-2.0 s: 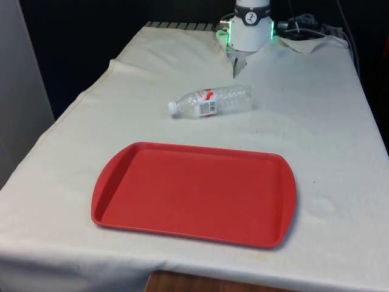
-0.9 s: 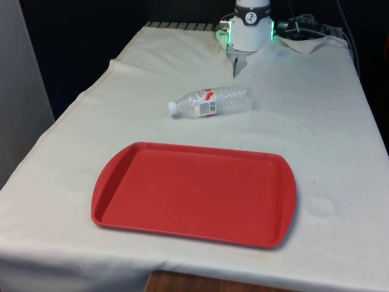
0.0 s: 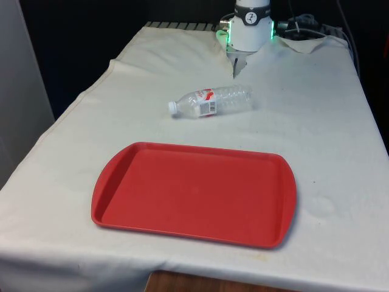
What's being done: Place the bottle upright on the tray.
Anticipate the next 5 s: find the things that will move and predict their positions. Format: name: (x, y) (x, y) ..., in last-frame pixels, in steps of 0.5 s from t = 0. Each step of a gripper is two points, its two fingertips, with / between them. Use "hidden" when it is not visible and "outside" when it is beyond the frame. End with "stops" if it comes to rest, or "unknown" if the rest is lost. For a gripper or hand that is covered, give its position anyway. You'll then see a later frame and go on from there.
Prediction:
black robot gripper: outside outside outside outside outside outside outside outside outside (247, 5)/(235, 0) (246, 16)/(233, 9)

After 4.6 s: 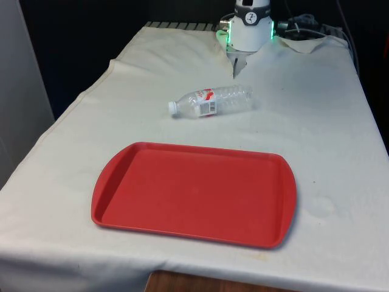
black robot gripper: (247, 5)/(235, 0) (245, 19)/(233, 11) (243, 33)/(230, 22) (240, 47)/(226, 33) (231, 60)/(219, 45) (222, 72)/(211, 58) (214, 77)/(204, 62) (206, 82)/(196, 67) (203, 83)/(193, 69) (204, 83)/(194, 68) (206, 80)/(196, 66)

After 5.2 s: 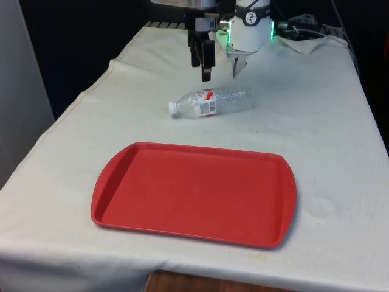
black robot gripper: (206, 80)/(196, 66) (208, 80)/(198, 66) (215, 80)/(203, 66) (221, 79)/(208, 66) (228, 79)/(213, 67) (235, 79)/(218, 67) (237, 78)/(220, 67) (240, 77)/(223, 66) (236, 80)/(219, 69) (224, 86)/(207, 75) (215, 89)/(197, 80)

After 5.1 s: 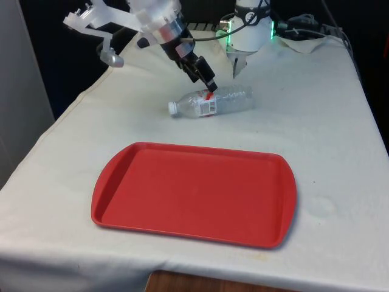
black robot gripper: (213, 89)/(195, 81) (208, 94)/(190, 85) (208, 94)/(189, 85) (207, 95)/(189, 85) (209, 97)/(191, 87) (210, 100)/(192, 90) (210, 104)/(194, 93) (211, 108)/(195, 96) (211, 108)/(196, 97) (208, 105)/(199, 96) (208, 103)/(200, 95)

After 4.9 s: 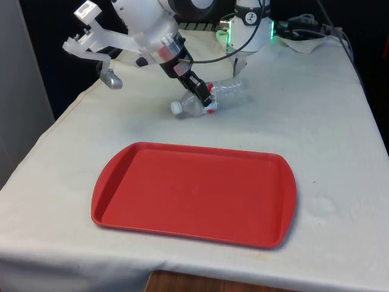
clear plastic bottle: (212, 97) (213, 90) (215, 78) (217, 67) (217, 62) (218, 63) (218, 56) (218, 48) (214, 38) (210, 30) (211, 32)
black robot gripper: (207, 104)/(200, 96) (209, 97)/(201, 89) (210, 86)/(203, 78) (212, 75)/(204, 67) (211, 69)/(203, 61) (212, 69)/(205, 61) (212, 62)/(206, 54) (212, 54)/(205, 46) (209, 44)/(202, 36) (205, 35)/(199, 27) (207, 38)/(201, 30)

